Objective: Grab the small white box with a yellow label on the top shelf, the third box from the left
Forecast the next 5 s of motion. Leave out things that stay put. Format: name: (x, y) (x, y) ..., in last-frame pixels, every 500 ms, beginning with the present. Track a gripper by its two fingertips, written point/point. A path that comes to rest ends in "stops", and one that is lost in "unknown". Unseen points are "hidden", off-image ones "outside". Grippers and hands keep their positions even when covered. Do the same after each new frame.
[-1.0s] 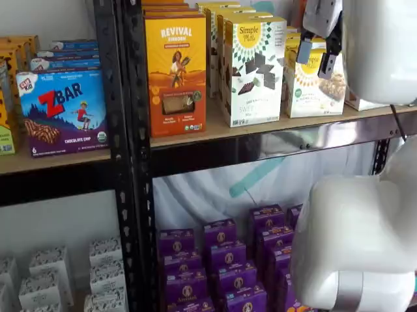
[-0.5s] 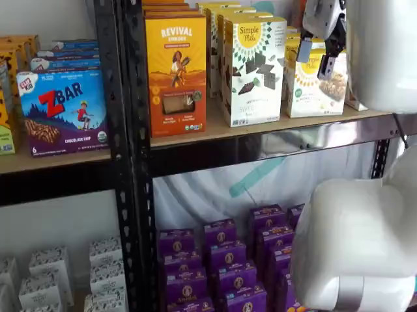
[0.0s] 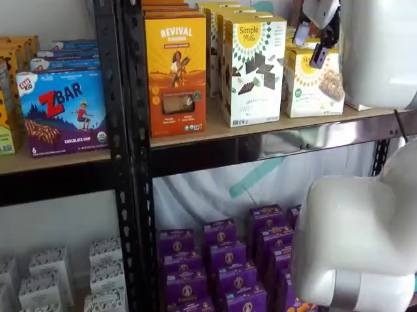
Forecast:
robot gripper: (298, 45)/(315, 67) (298, 34)/(313, 58) (297, 42)/(312, 65) (297, 51)/(314, 72) (300, 53)/(317, 73) (302, 54)/(320, 74) (302, 55)/(320, 76) (302, 57)/(319, 77) (302, 62)/(315, 77) (303, 66)/(312, 78) (304, 68)/(311, 78)

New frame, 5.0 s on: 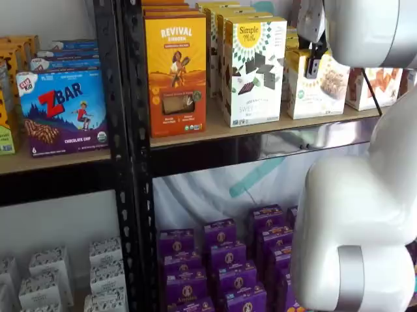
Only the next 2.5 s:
small white box with yellow label: (317, 84) (319, 84) (322, 84) (326, 86) (328, 88) (332, 96)
robot gripper: (304, 68)/(311, 78) (305, 68)/(313, 77) (308, 68)/(315, 77) (311, 69)/(319, 79) (314, 71)/(321, 81) (318, 77)/(325, 88)

